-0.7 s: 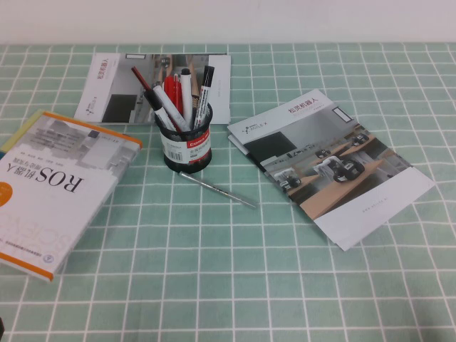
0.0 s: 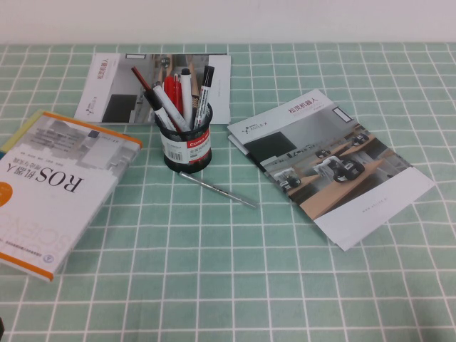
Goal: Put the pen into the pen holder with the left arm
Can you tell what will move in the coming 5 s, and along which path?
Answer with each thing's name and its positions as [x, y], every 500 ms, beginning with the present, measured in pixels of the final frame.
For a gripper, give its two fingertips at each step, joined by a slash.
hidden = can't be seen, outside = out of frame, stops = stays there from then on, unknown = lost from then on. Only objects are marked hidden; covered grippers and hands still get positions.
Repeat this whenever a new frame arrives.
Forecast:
silver pen: [217, 190] [217, 190] [217, 190] [217, 190] [217, 190] [217, 190] [217, 190] [217, 190] [217, 190] [213, 193] [207, 195]
robot's left gripper: outside outside outside [31, 240]/[31, 240] [144, 207]/[144, 207] [209, 201]/[209, 201] [223, 195]/[223, 195] [229, 190]/[222, 203] [235, 182]/[226, 202] [219, 187]/[213, 202] [207, 199]/[205, 207]

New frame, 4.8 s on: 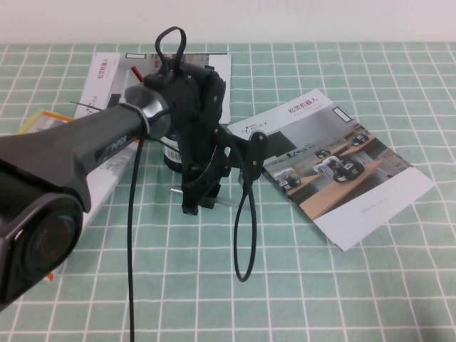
silver pen: [207, 198] [208, 190] [210, 182] [212, 175] [181, 95] [174, 73] [180, 91] [194, 109] stops
robot's left gripper: [209, 197]/[206, 206] [209, 205]/[208, 208] [235, 195]/[235, 197] [261, 147]/[263, 151] [161, 61]/[165, 61] [178, 86]/[181, 86] [177, 96]/[180, 97] [169, 87]/[198, 93] [134, 86]/[136, 86] [59, 219]/[60, 219] [51, 261]/[51, 261]

